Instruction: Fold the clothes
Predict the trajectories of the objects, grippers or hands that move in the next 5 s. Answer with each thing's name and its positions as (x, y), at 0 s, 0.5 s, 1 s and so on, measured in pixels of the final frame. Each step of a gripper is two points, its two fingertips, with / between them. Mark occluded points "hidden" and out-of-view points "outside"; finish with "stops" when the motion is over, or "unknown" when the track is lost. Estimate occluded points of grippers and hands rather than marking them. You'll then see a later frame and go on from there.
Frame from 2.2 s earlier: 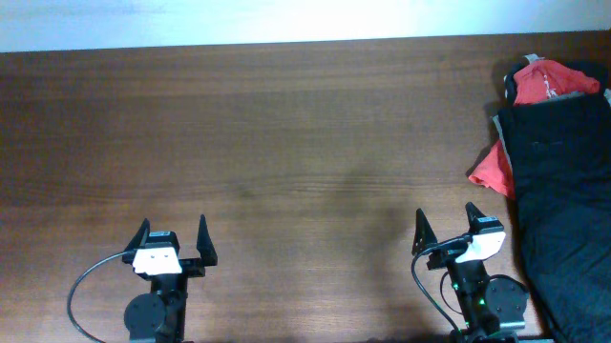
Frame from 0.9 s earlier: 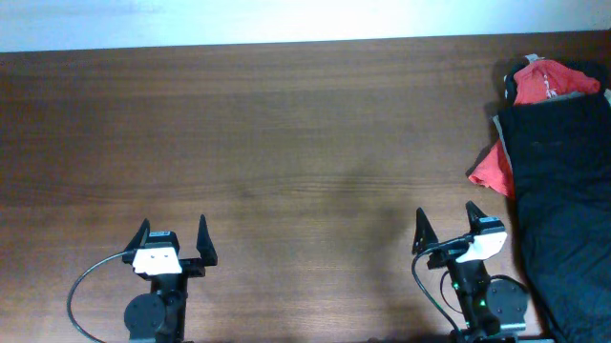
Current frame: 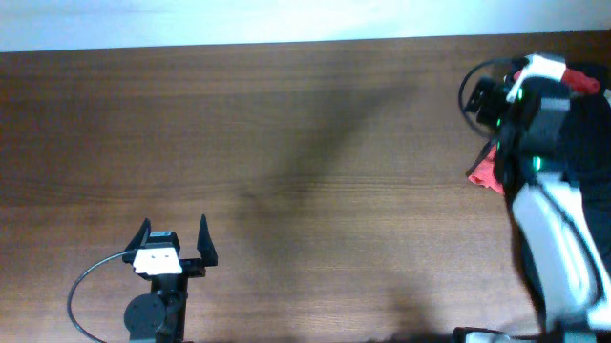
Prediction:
black shorts: (567, 213) (567, 213) (567, 213) (553, 212) (470, 196) (346, 178) (323, 188) (323, 186) (323, 181) (323, 174) (323, 174)
left gripper: (146, 219)/(202, 214) (146, 219)/(202, 214) (146, 219)/(202, 214) (146, 219)/(202, 214) (146, 219)/(202, 214) (146, 219)/(202, 214) (146, 219)/(202, 214) (146, 219)/(202, 214) (146, 219)/(202, 214) (148, 219)/(204, 215) (176, 207)/(228, 219)
right gripper: (475, 97)/(506, 88) (485, 122)/(508, 116) (497, 118)/(511, 112) (481, 112)/(490, 107) (376, 120)/(383, 115) (259, 128)/(263, 116) (364, 130)/(377, 133) (407, 150)/(416, 163) (429, 125)/(439, 142) (458, 93)/(475, 117) (493, 96)/(506, 120)

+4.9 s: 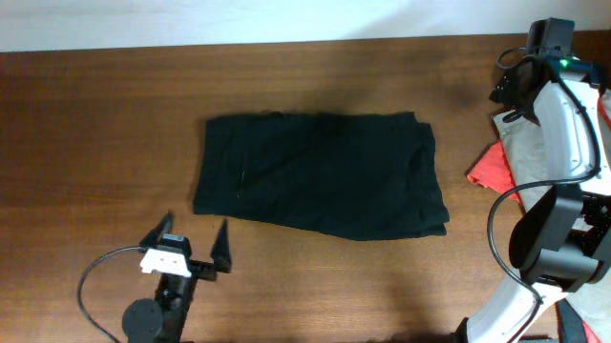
black shorts: (323, 174) (323, 174) (323, 174) (323, 174) (326, 174) (327, 174) (289, 180) (252, 186) (279, 180) (297, 178) (309, 177)
left gripper: (170, 212)/(225, 219) (201, 184)/(240, 218) (217, 151)/(226, 175) (225, 156)/(227, 170) (227, 159)/(228, 170) (221, 154)/(221, 170) (190, 143)/(191, 155) (159, 131)/(160, 141) (231, 118)/(234, 125) (288, 127)/(292, 133) (335, 152)/(338, 157)

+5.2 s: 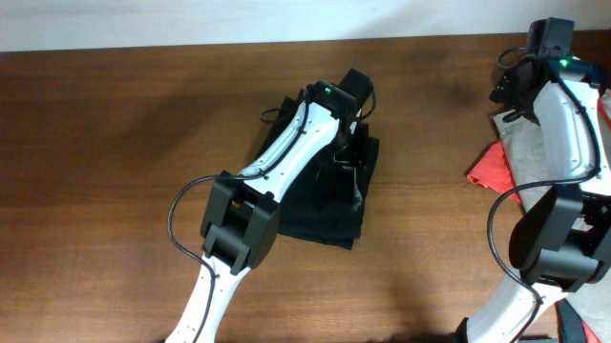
black shorts: (314, 177) (317, 177) (320, 177) (323, 178) (324, 178) (325, 179) (325, 181) stops
left gripper: (353, 162)/(357, 167) (355, 144)/(360, 149) (378, 138)/(379, 153) (377, 153)/(368, 181) (365, 179)/(352, 207) (366, 194)/(354, 218) (374, 183)/(363, 207) (381, 158)/(373, 183) (361, 166)/(351, 194) (358, 198)/(346, 226) (358, 201)/(347, 227)

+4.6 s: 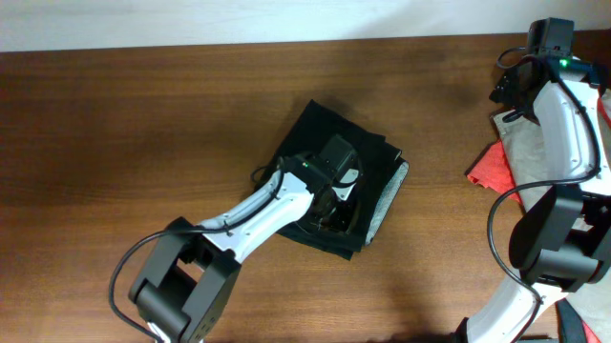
black shorts: (328, 182) (327, 184) (327, 184) (303, 177) (184, 145) (99, 127) (108, 94) (105, 89) (100, 91) stops
left gripper: (359, 205)/(347, 232) (358, 200)/(347, 226) (276, 114)/(277, 142) (263, 133)/(261, 155) (132, 148)/(131, 167) (62, 161)/(63, 176) (103, 124)/(112, 133) (103, 115)/(115, 125) (94, 113)/(106, 126) (83, 107)/(102, 124) (76, 99)/(102, 117)

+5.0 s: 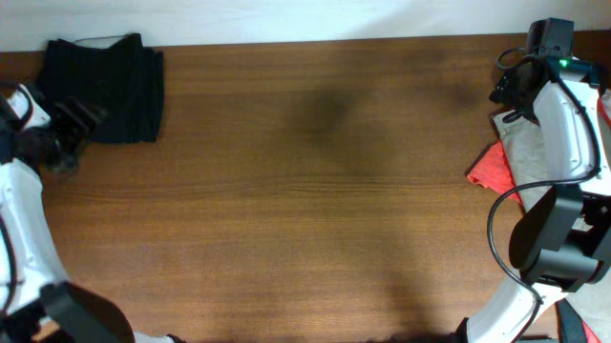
left gripper: (76, 99)/(102, 117) (194, 144)/(221, 156) (229, 201)/(251, 202) (240, 191)/(251, 197) (243, 184)/(252, 195) (243, 184)/(253, 195) (243, 184)/(253, 195) (243, 184)/(253, 196) (242, 206)/(254, 209) (198, 218)/(234, 219) (144, 216)/(200, 212)
right gripper: (493, 96)/(506, 120) (476, 101)/(499, 123) (453, 123)/(489, 130) (459, 180)/(514, 185) (461, 193)/(521, 198) (453, 197)/(511, 201) (444, 201)/(498, 203) (436, 204)/(488, 206) stops

